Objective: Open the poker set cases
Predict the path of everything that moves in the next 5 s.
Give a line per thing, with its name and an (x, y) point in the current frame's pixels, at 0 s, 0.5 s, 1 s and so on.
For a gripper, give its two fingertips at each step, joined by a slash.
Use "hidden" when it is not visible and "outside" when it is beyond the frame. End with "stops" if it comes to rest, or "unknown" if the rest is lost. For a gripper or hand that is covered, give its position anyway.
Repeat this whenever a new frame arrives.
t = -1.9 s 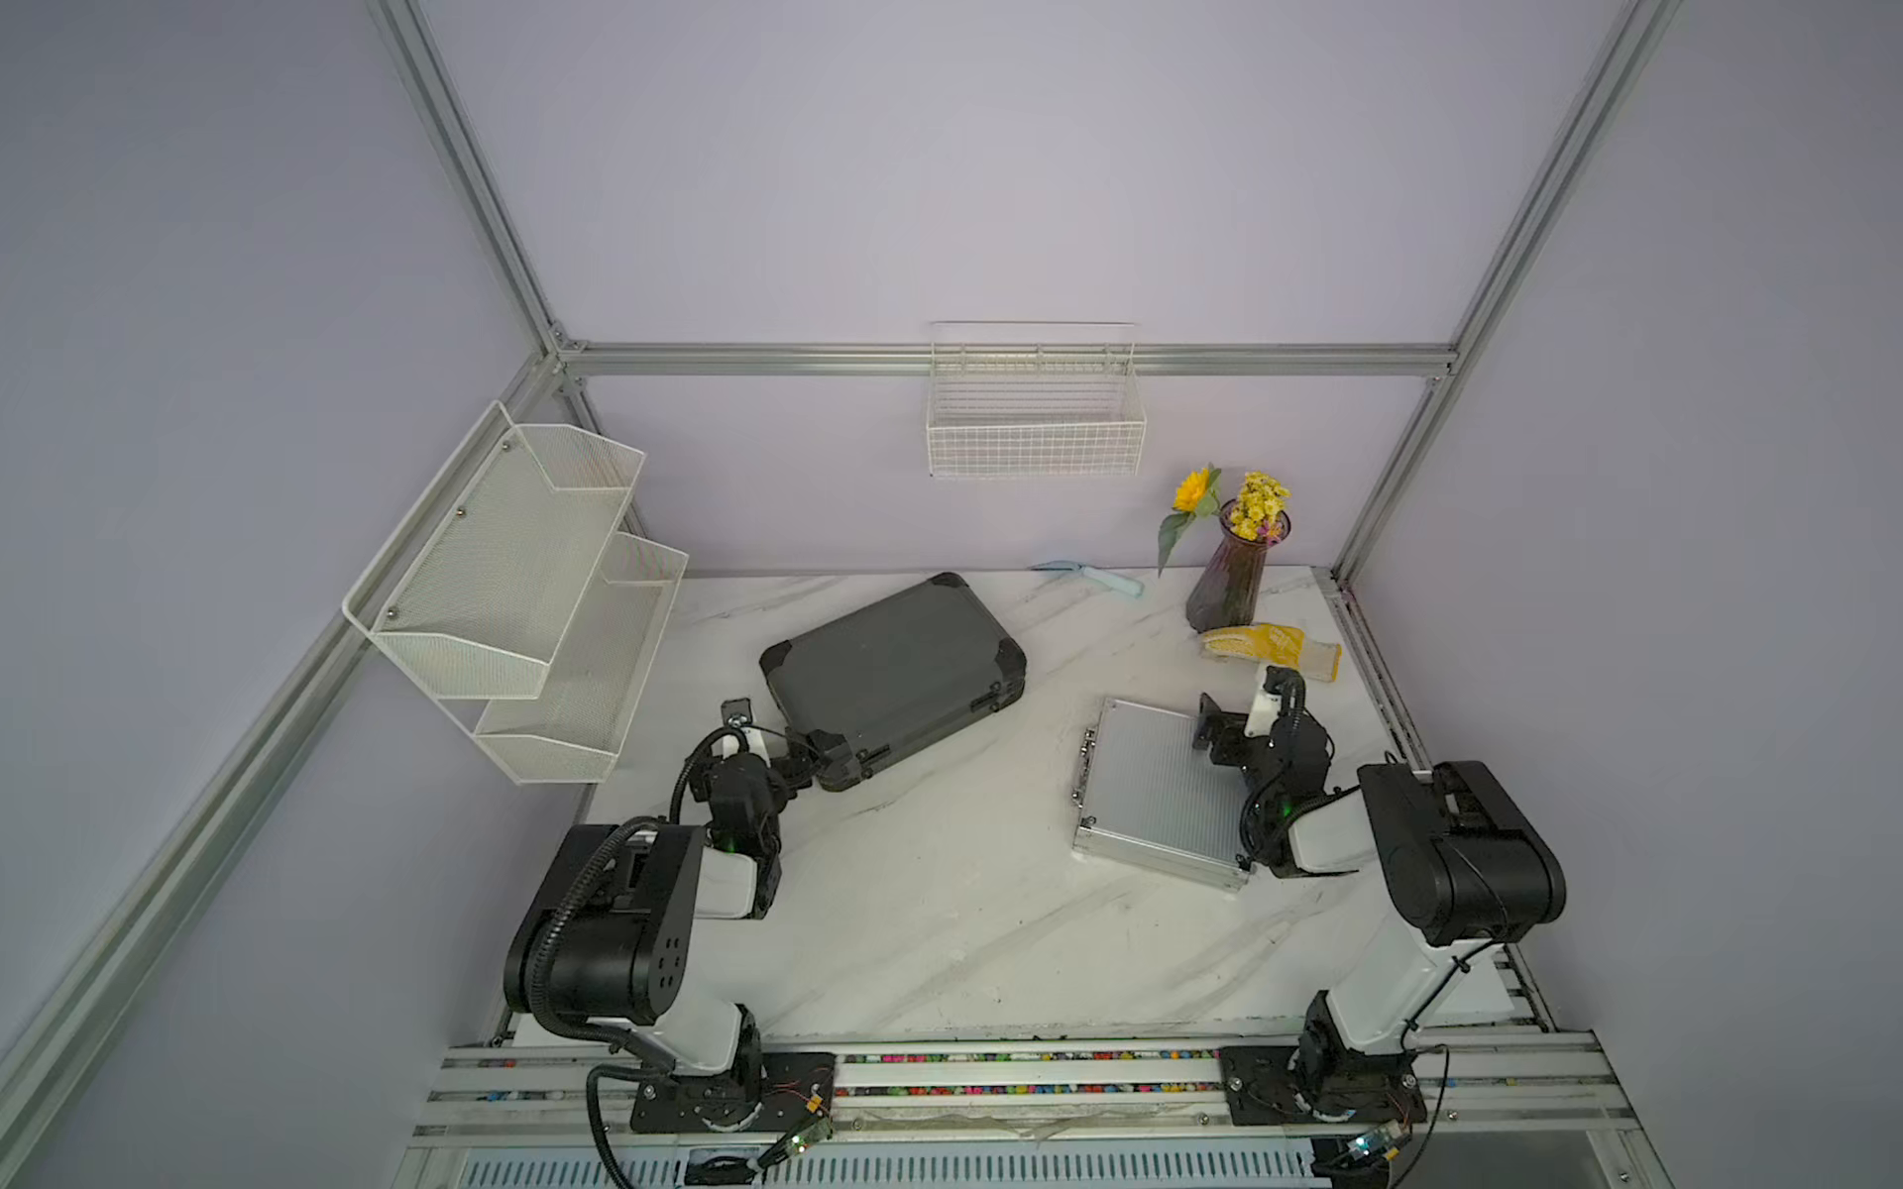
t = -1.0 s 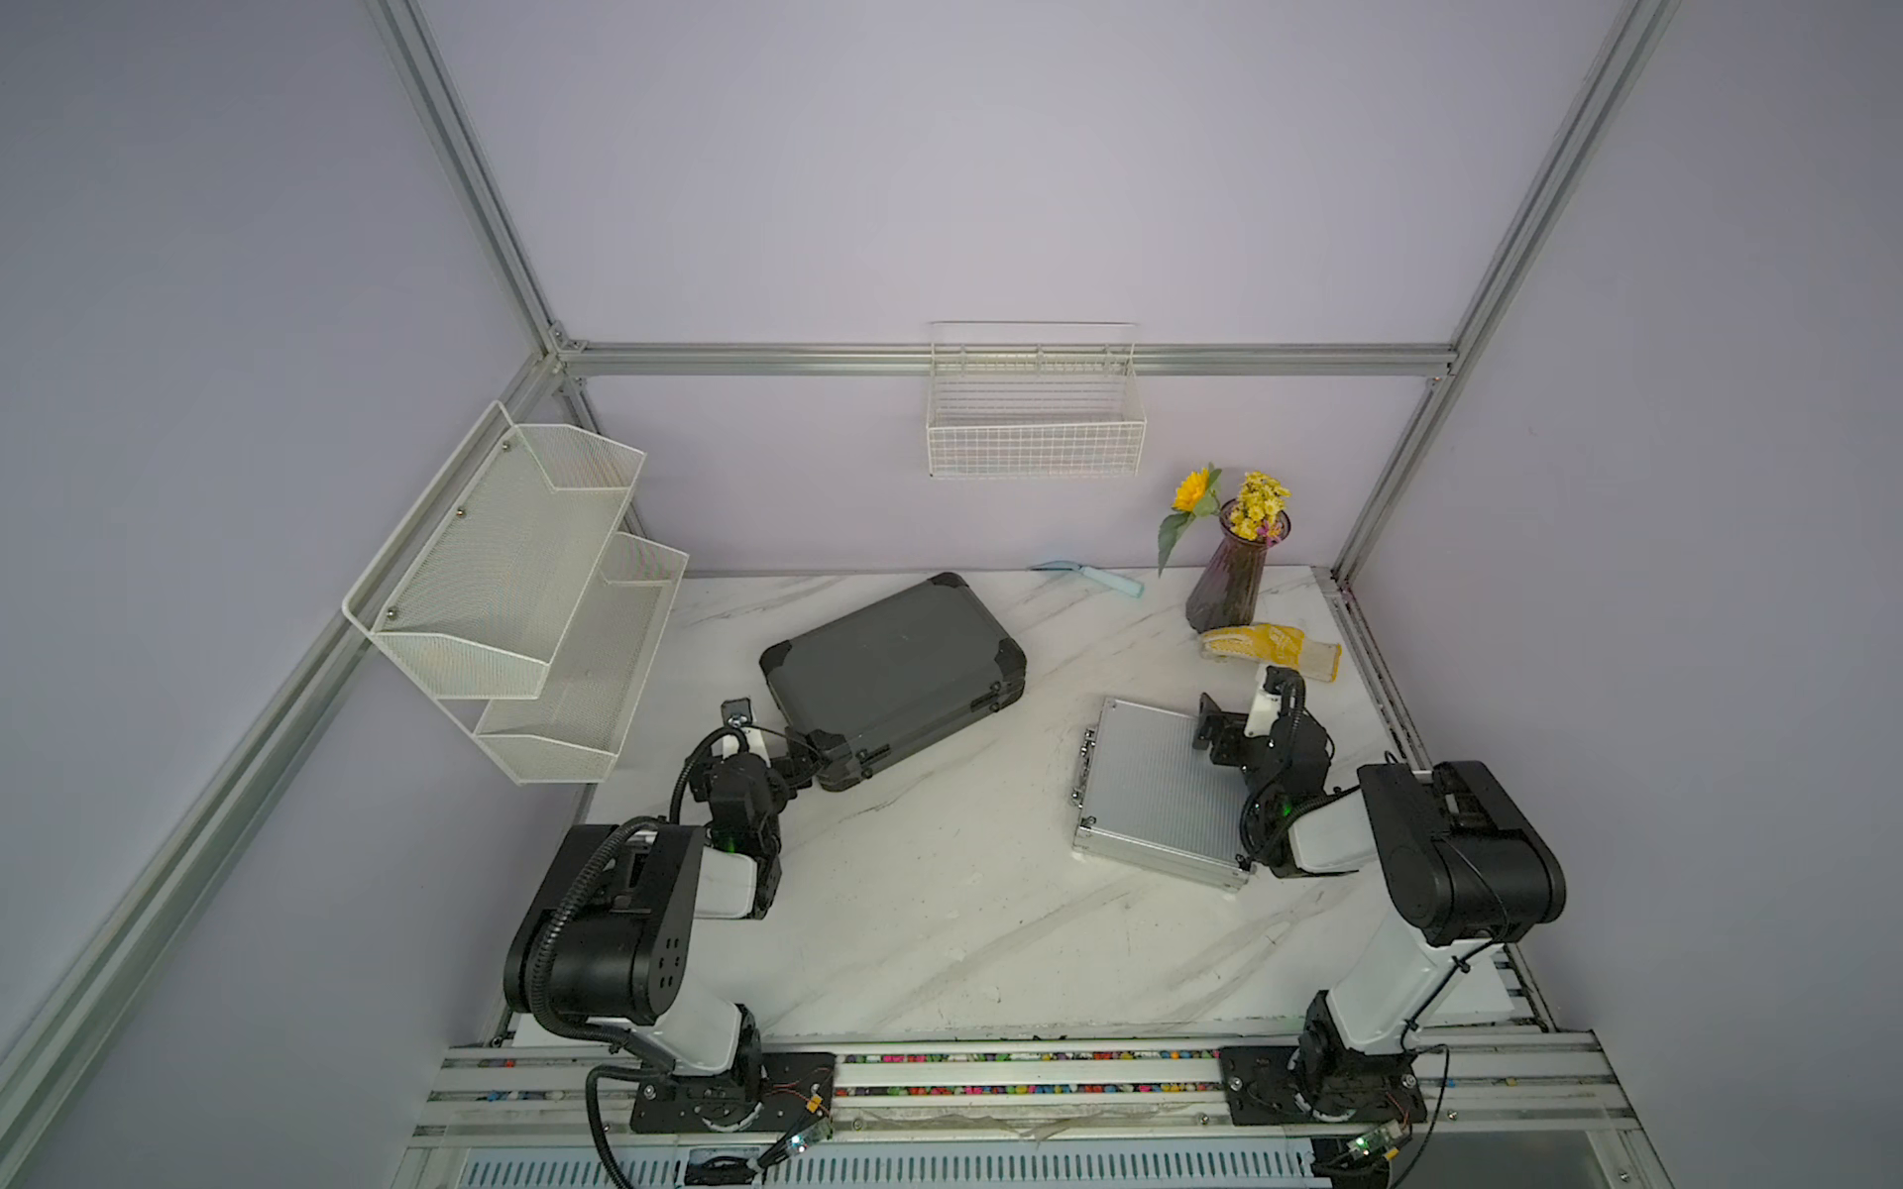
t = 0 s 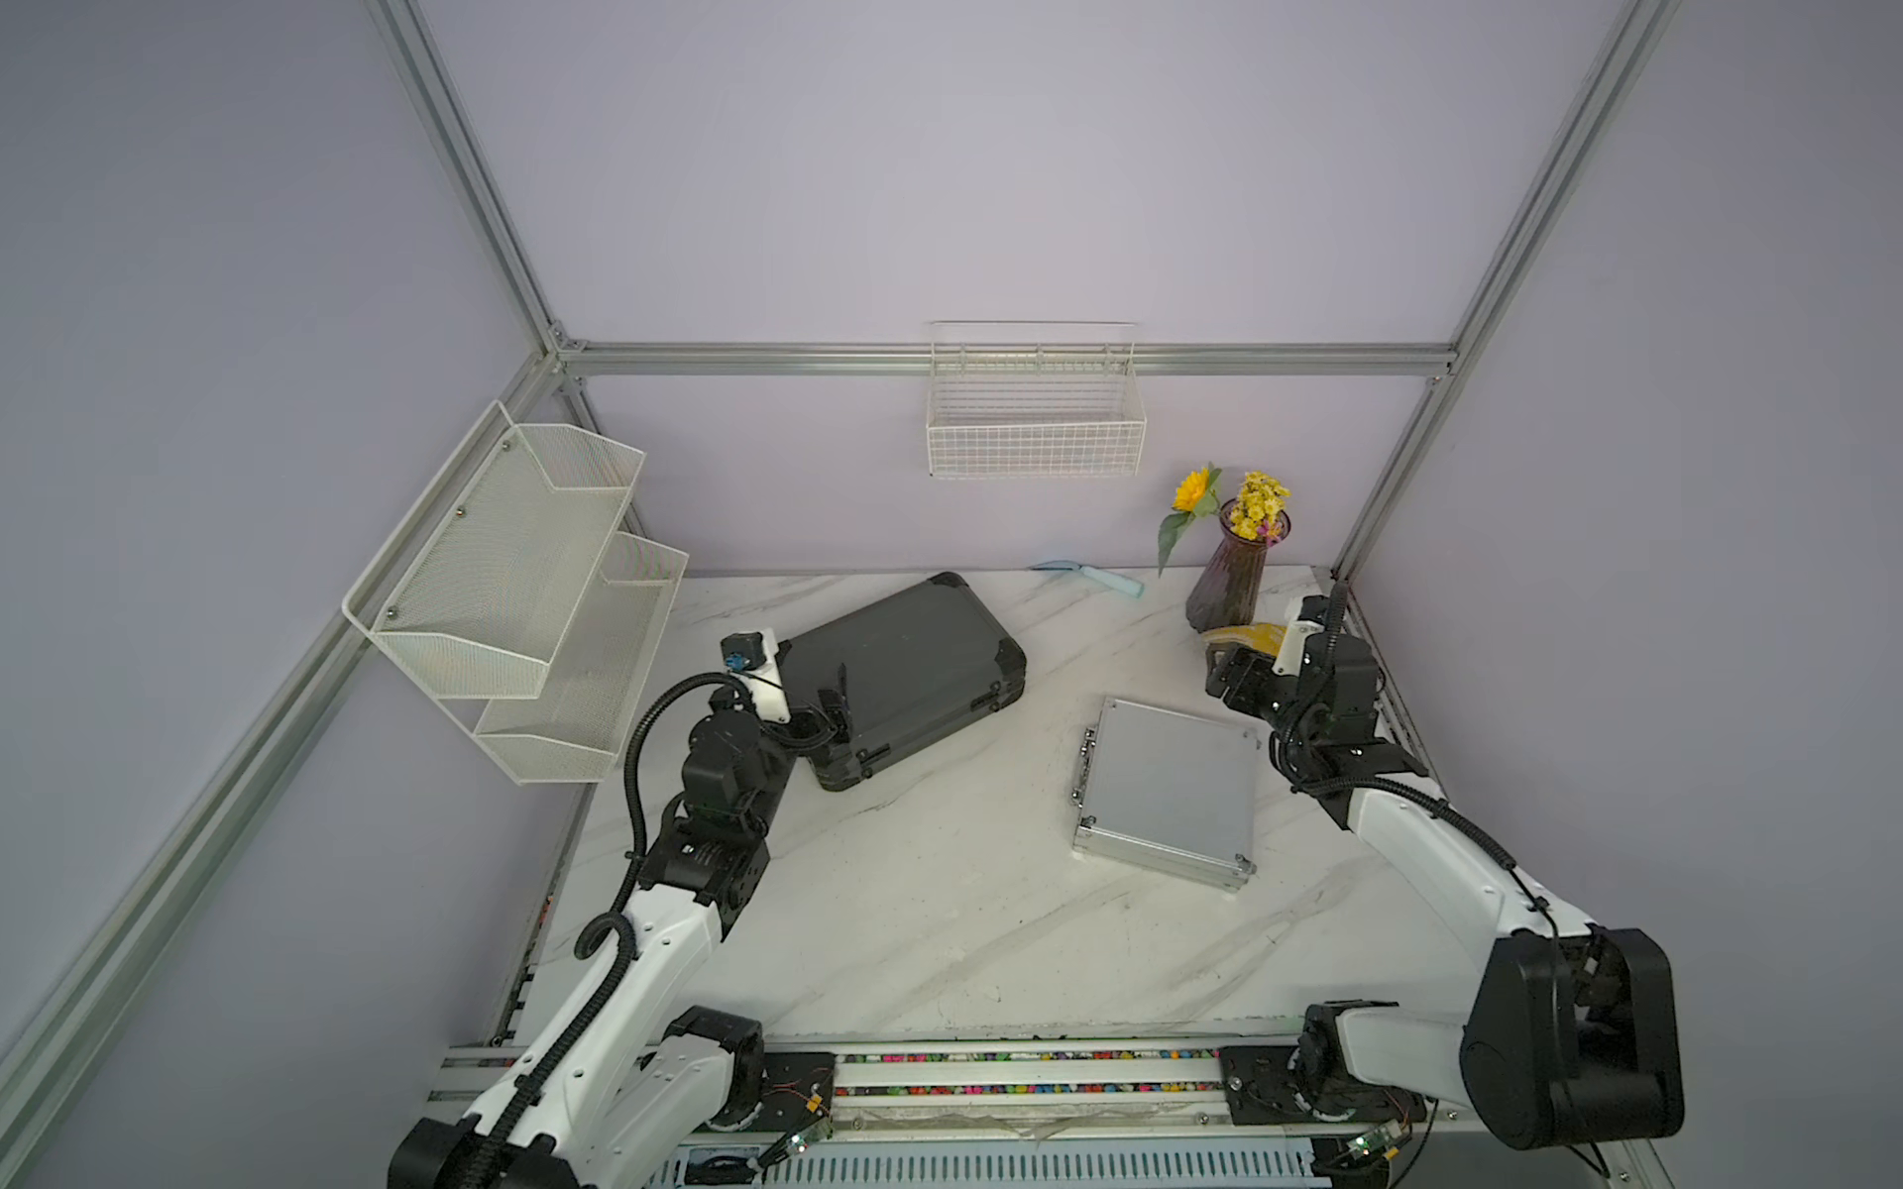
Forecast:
robot's left gripper: (768, 669)/(842, 666) (964, 684)/(1021, 697) (1033, 733)/(1082, 734) (1062, 761)/(1107, 759) (1075, 776)/(1113, 775) (1086, 785)/(1114, 784) (1091, 789)/(1110, 788) (1095, 794)/(1115, 793) (1123, 826)/(1144, 826) (1135, 836)/(1166, 837) (1102, 674)/(1141, 680)
robot's right gripper: (1211, 648)/(1263, 667) (1204, 697)/(1247, 724) (1204, 726)/(1236, 749) (1214, 736)/(1239, 756) (1222, 748)/(1244, 766) (1238, 764)/(1262, 785) (1231, 775)/(1254, 793) (1232, 758)/(1249, 771) (1223, 721)/(1239, 733) (1193, 721)/(1211, 735) (1243, 724)/(1271, 753)

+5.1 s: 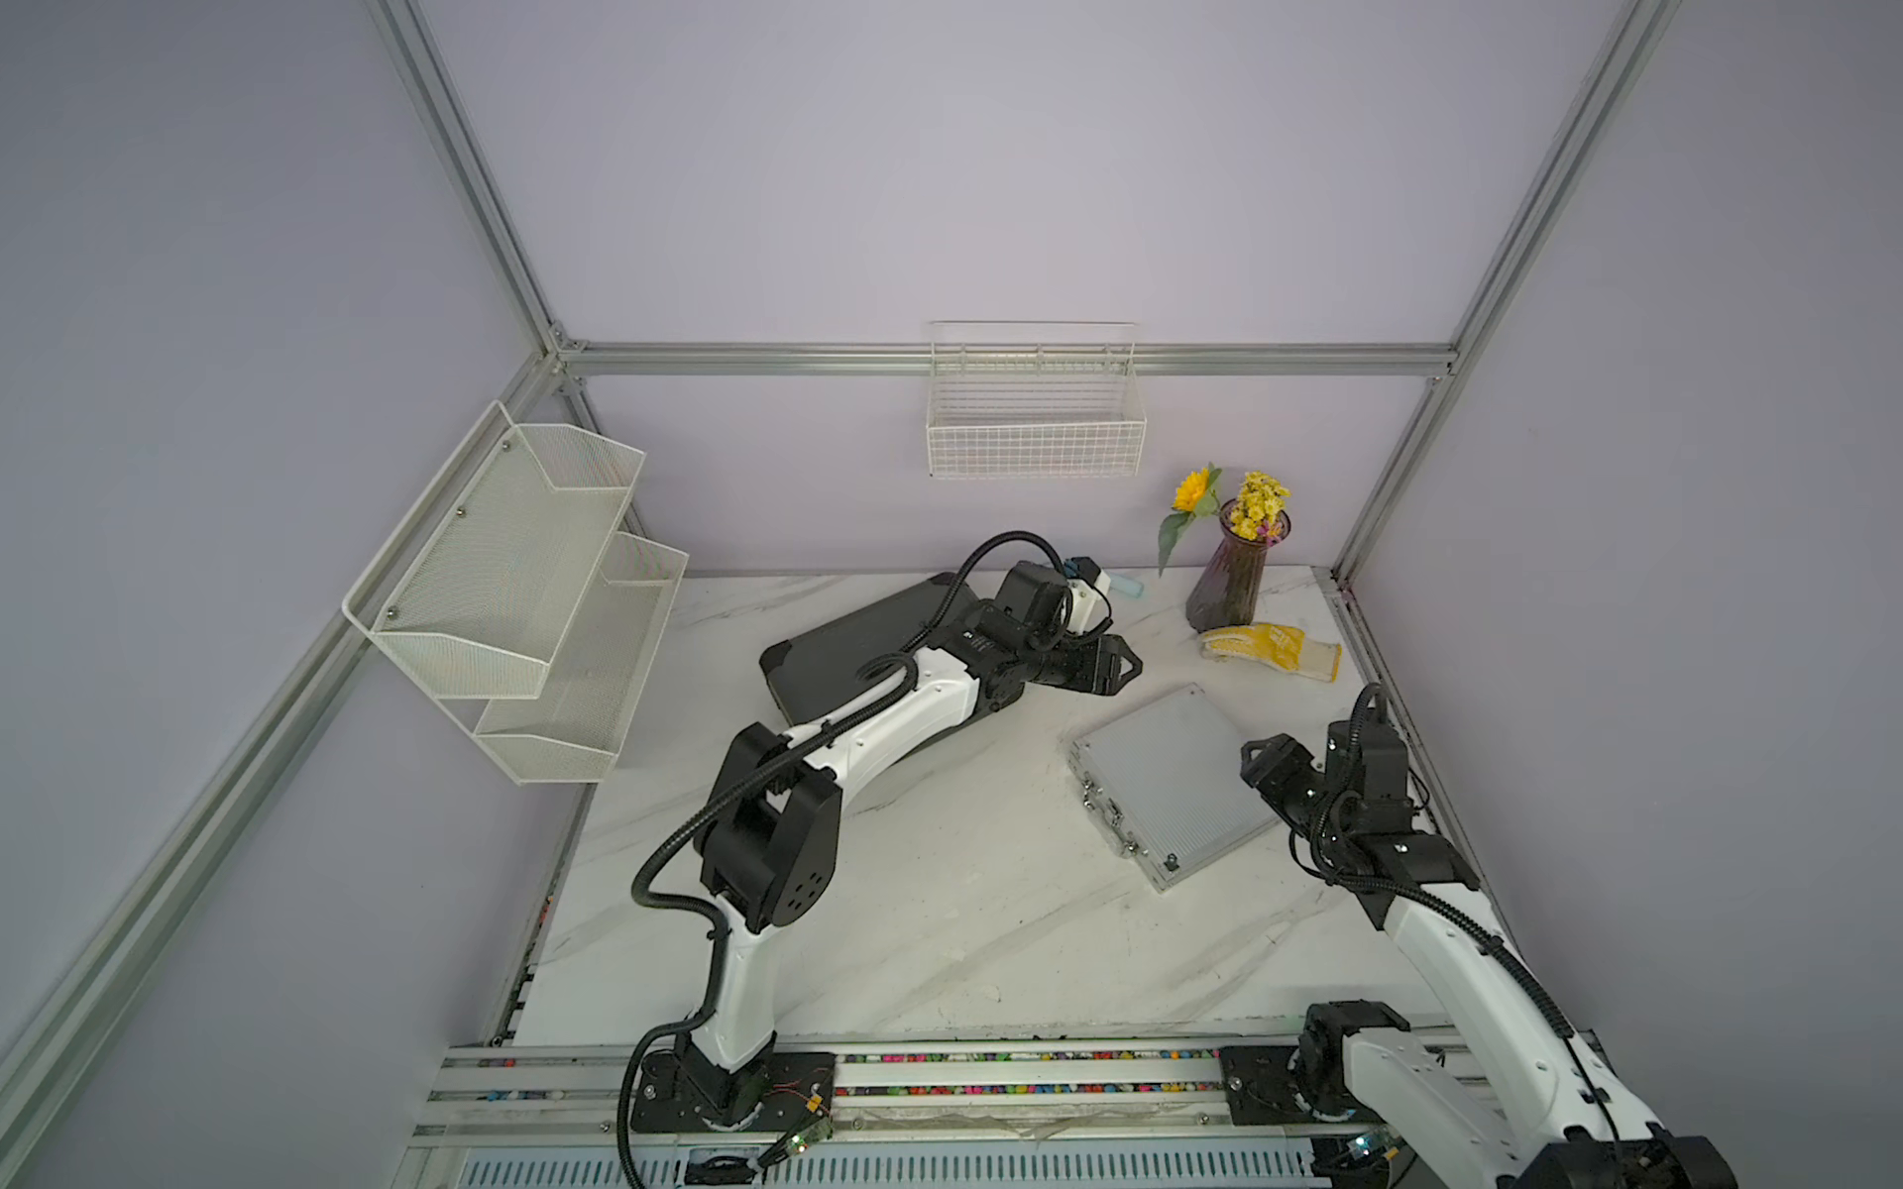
silver aluminium poker case: (1178, 782) (1178, 782) (1175, 779) (1156, 771) (1145, 786) stops
robot's left gripper: (1103, 662)/(1141, 667) (1093, 715)/(1128, 718) (1094, 732)/(1126, 734) (1075, 747)/(1106, 749) (1061, 813)/(1096, 815) (1058, 810)/(1099, 814) (1047, 790)/(1090, 792) (1058, 790)/(1098, 788) (1062, 797)/(1100, 792) stops
robot's right gripper: (1246, 747)/(1274, 776) (1232, 801)/(1258, 830) (1221, 804)/(1243, 827) (1209, 770)/(1230, 790) (1198, 760)/(1218, 781) (1227, 719)/(1270, 757) (1223, 807)/(1244, 837) (1178, 855)/(1198, 884) (1154, 865)/(1184, 900) (1155, 853)/(1191, 887) (1149, 847)/(1185, 874)

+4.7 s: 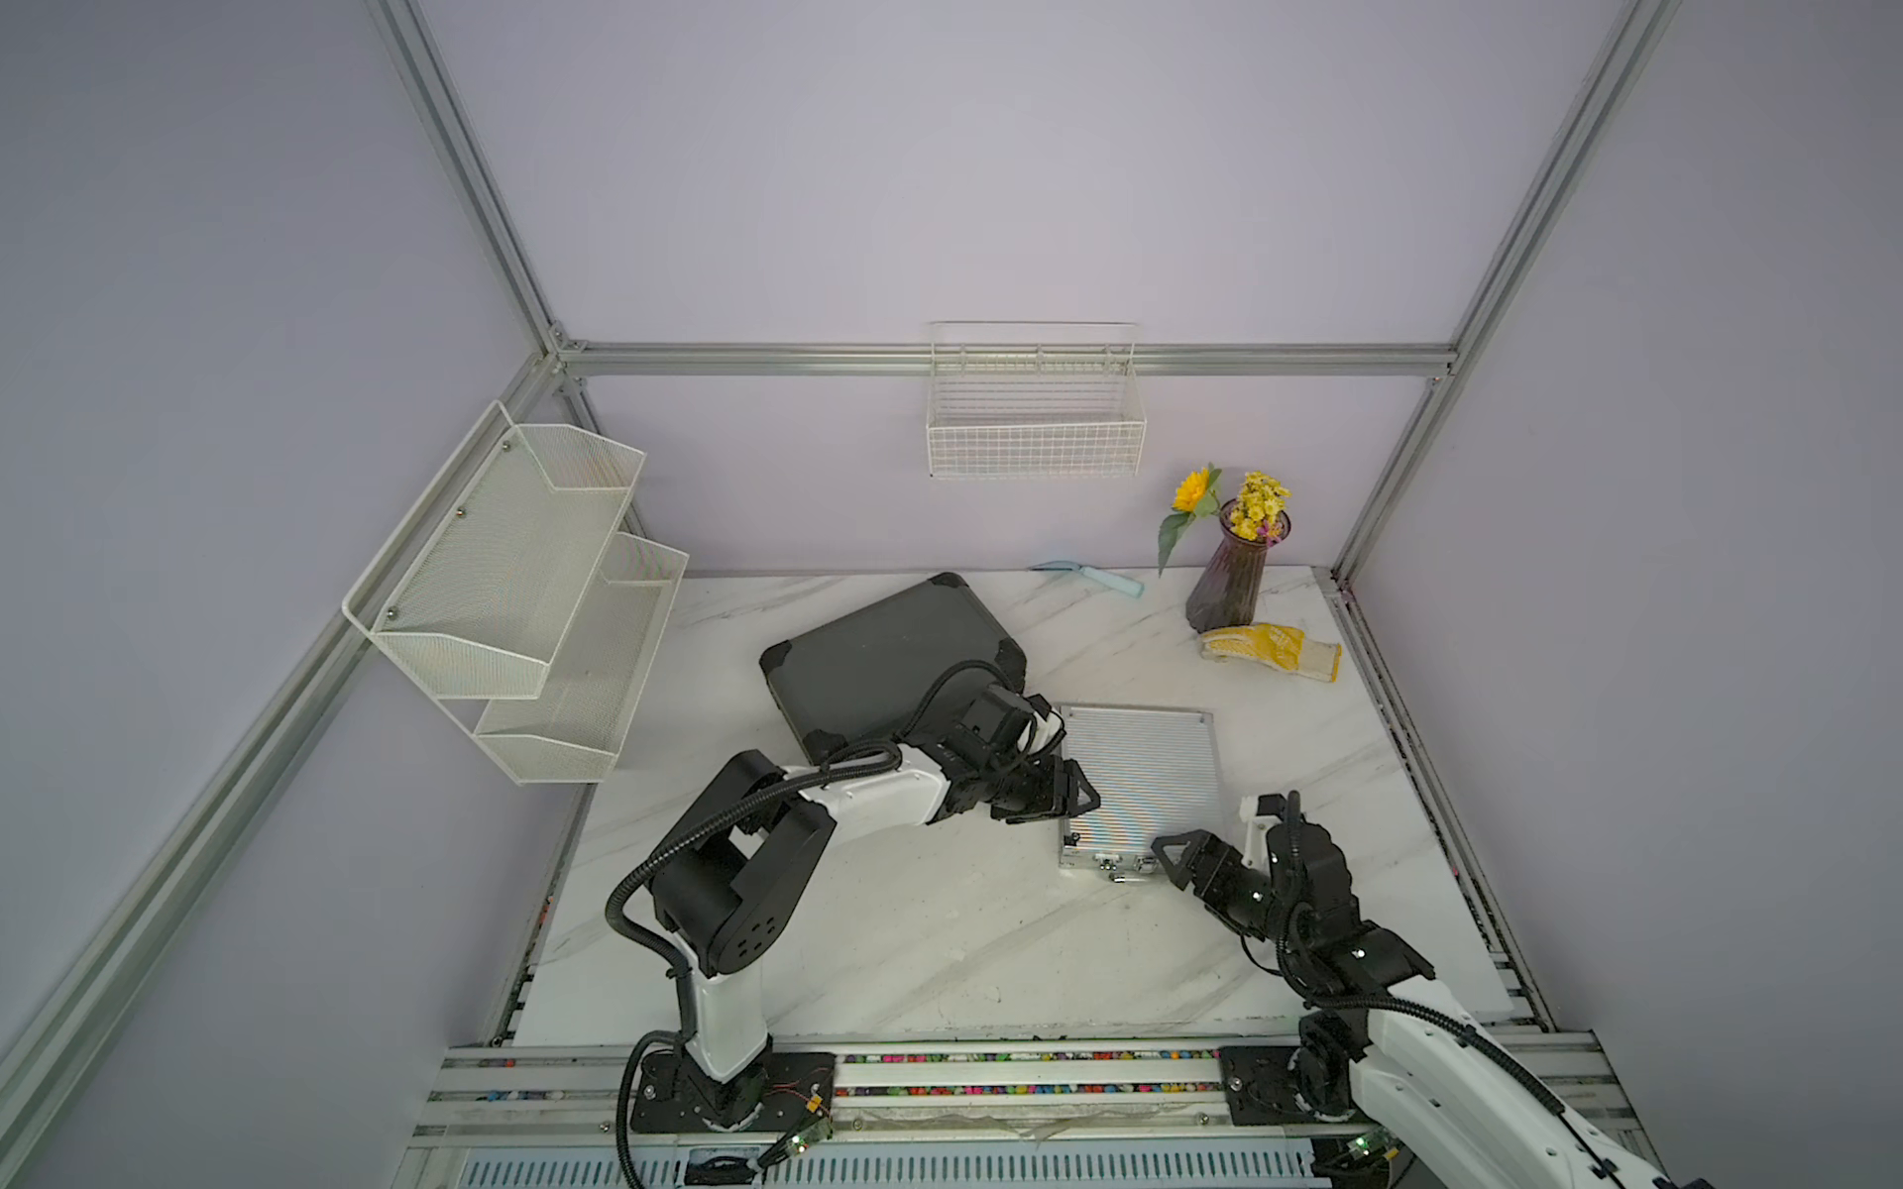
robot's right gripper: (1155, 845)/(1191, 876) (1147, 850)/(1180, 875) (1148, 866)/(1171, 887) (1150, 875)/(1166, 892) (1151, 877)/(1163, 892) stops

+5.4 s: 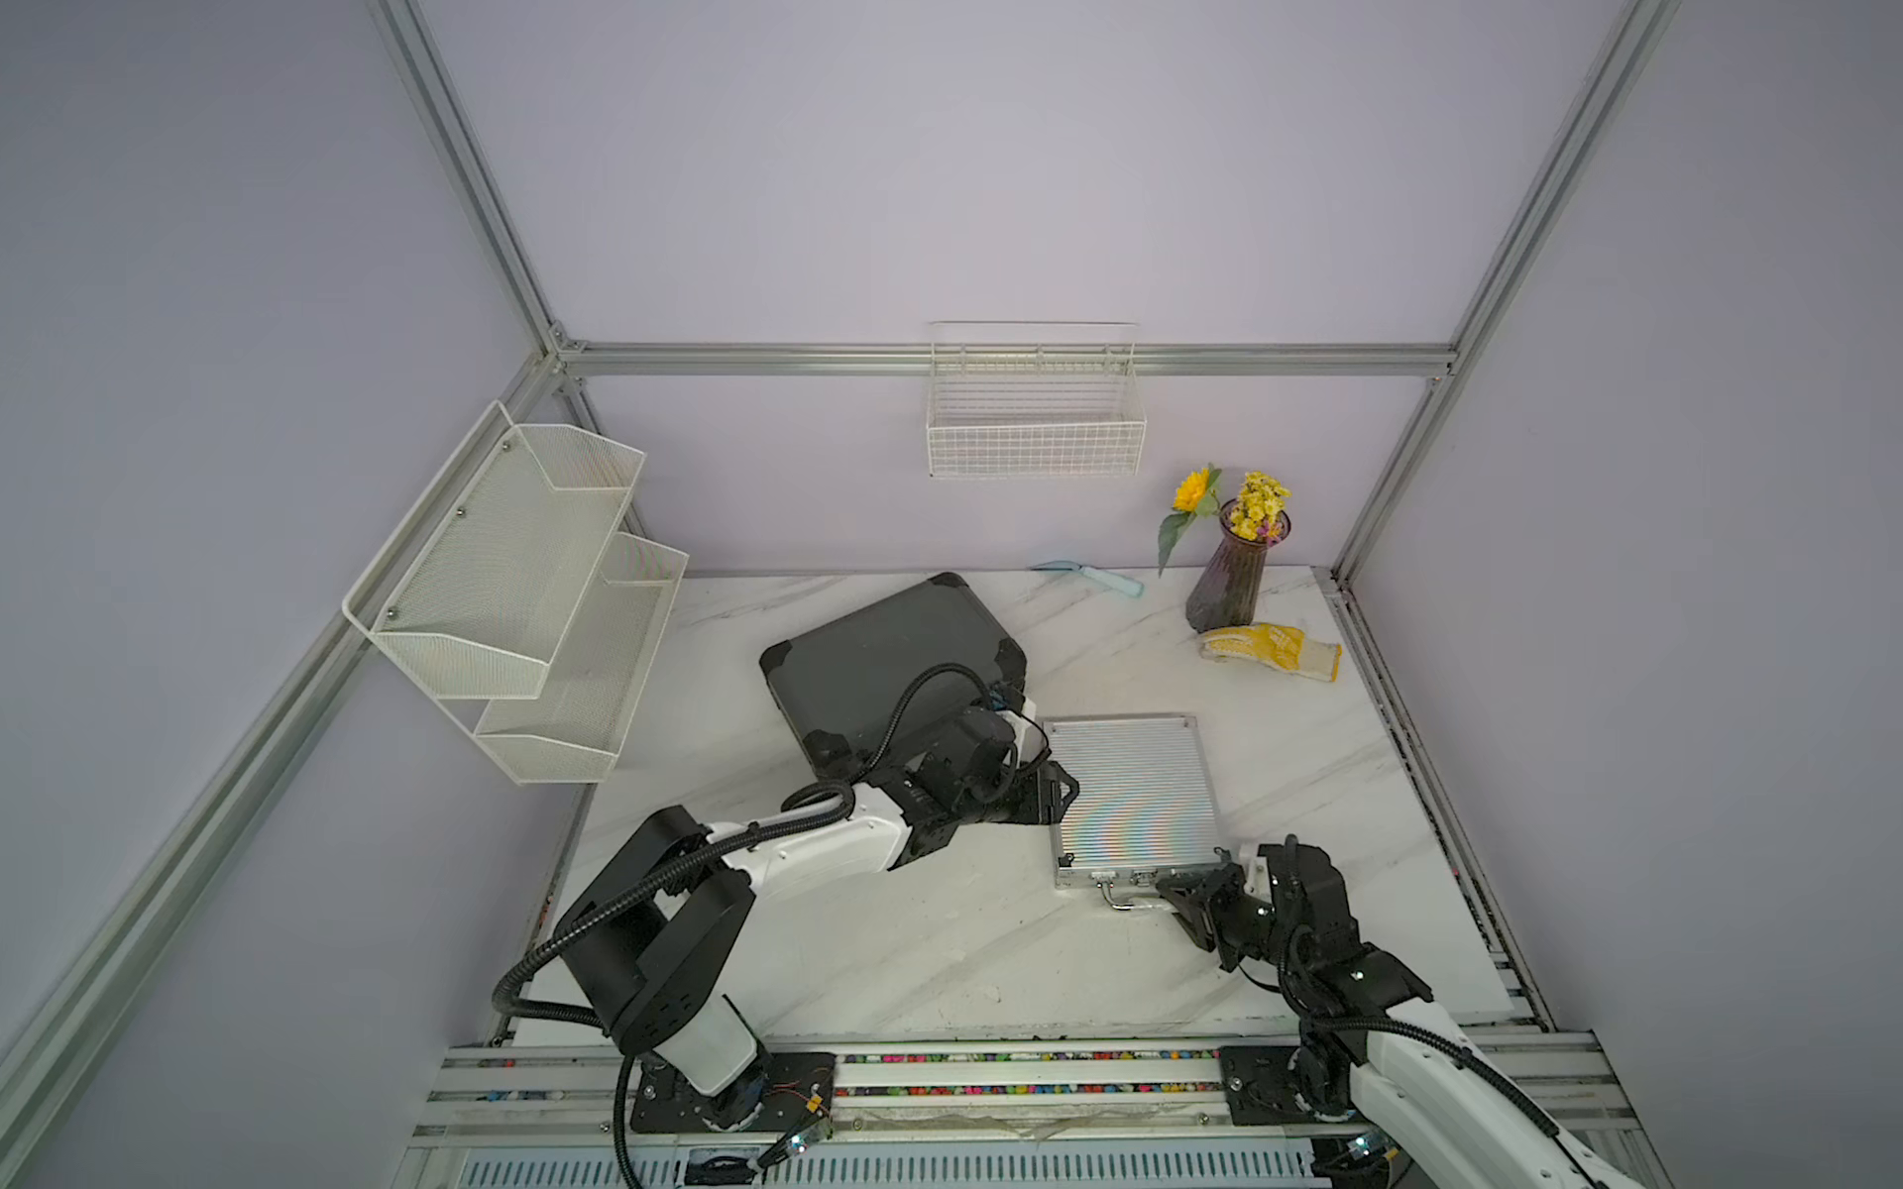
robot's left gripper: (1038, 787)/(1077, 788) (1086, 769)/(1126, 814) (1134, 813)/(1154, 881) (1143, 822)/(1158, 889) (1141, 829)/(1154, 895) (1141, 836)/(1153, 899) (1162, 845)/(1171, 906) (1162, 853)/(1170, 909) (1167, 855)/(1174, 908) (1165, 866)/(1170, 911) (1166, 873)/(1168, 905)

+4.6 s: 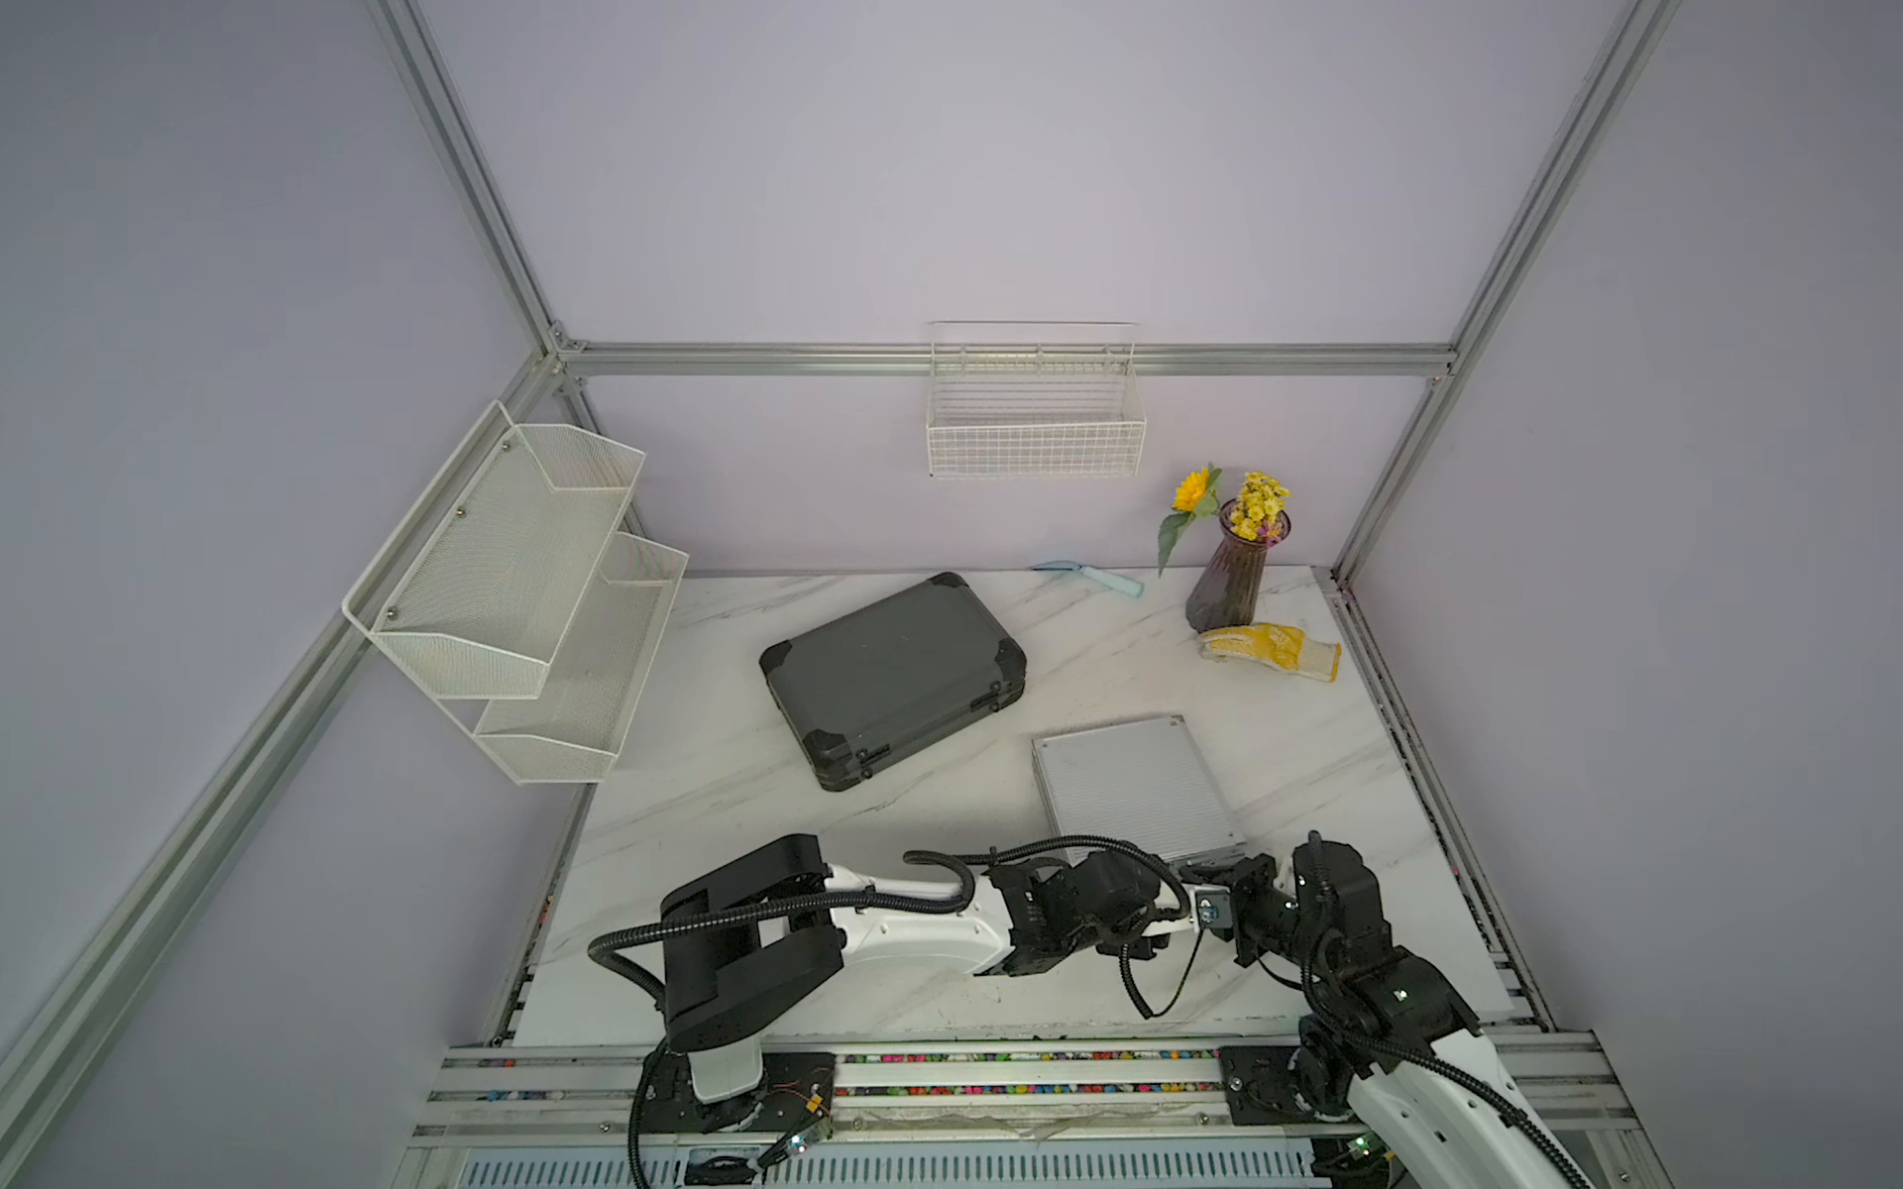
robot's left gripper: (1165, 867)/(1169, 910) (1167, 874)/(1169, 905) (1166, 886)/(1167, 904) (1154, 875)/(1157, 916) (1159, 849)/(1169, 897) (1049, 756)/(1088, 789) (1036, 784)/(1077, 802) (1059, 784)/(1094, 794) (1078, 775)/(1112, 780) stops

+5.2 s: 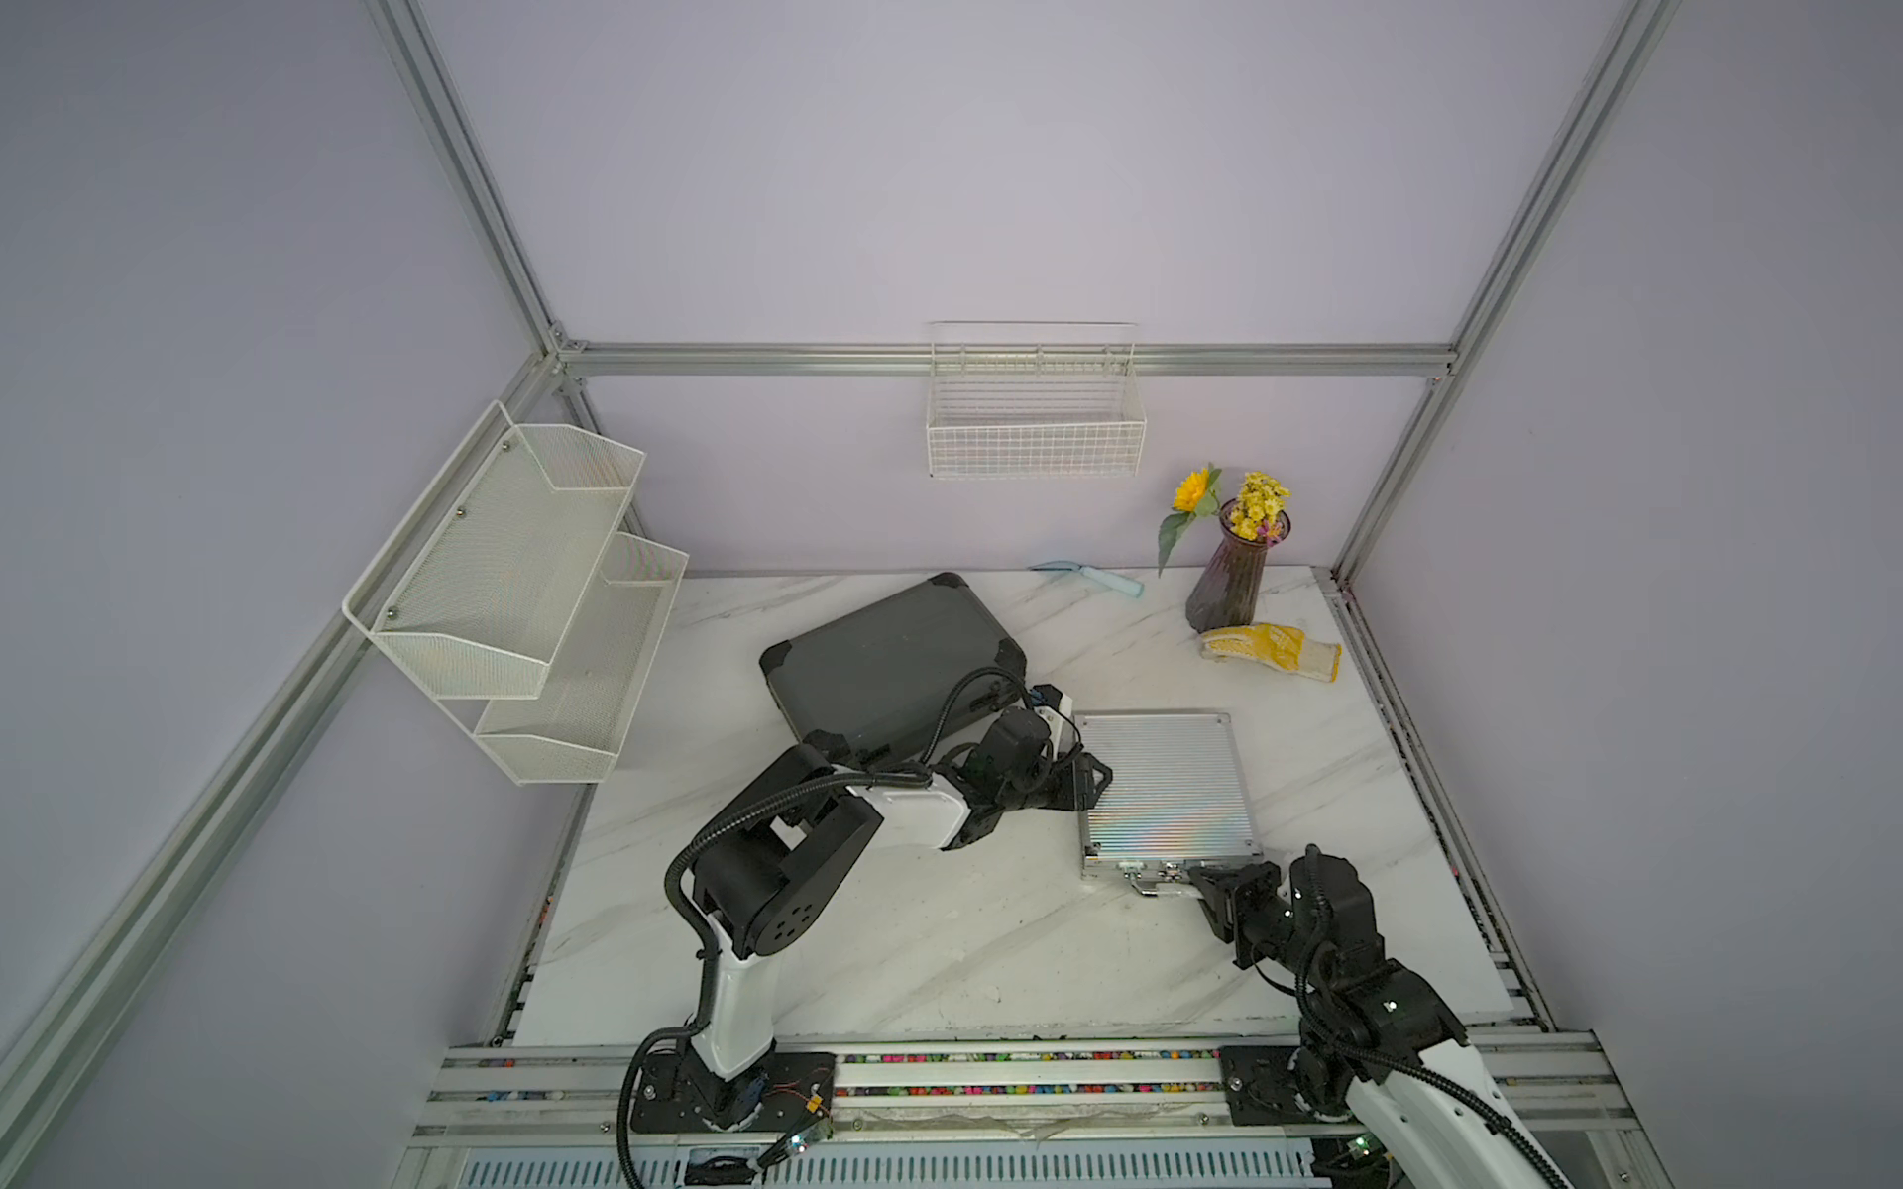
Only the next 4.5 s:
robot's right gripper: (1190, 875)/(1191, 884) (1188, 866)/(1190, 893) (1191, 868)/(1195, 900) (1190, 863)/(1196, 900) (1193, 849)/(1197, 885) (1195, 838)/(1199, 880) (1199, 831)/(1205, 884) (1206, 759)/(1241, 812) (1234, 778)/(1288, 829) (1224, 795)/(1270, 847)

